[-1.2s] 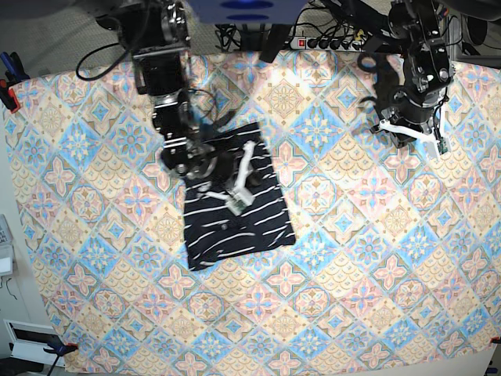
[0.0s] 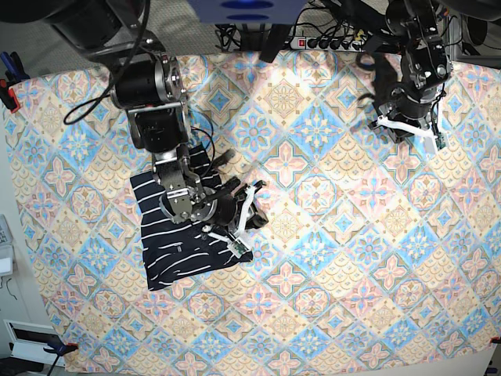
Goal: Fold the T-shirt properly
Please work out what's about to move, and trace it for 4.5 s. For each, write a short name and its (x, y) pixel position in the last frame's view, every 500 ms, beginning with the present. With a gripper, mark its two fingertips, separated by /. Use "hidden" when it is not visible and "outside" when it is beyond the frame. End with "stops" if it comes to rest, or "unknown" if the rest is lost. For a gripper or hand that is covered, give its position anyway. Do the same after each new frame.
navy striped T-shirt: (188, 220) (177, 221) (167, 222) (159, 223) stops
robot's left gripper: (396, 131)/(387, 135) (395, 128)/(387, 132) (395, 128)/(387, 132) (396, 128)/(387, 132) (396, 117)/(388, 121) (397, 84)/(387, 87) (390, 35)/(383, 37) (348, 5)/(346, 6) outside (332, 2)/(331, 2)
robot's right gripper: (257, 213)/(256, 214) (225, 219)/(224, 220) (193, 225)/(191, 225) (181, 228)/(180, 229) (149, 205)/(148, 206) (115, 136)/(113, 137) (91, 49)/(91, 49) outside outside (188, 3)/(188, 3)

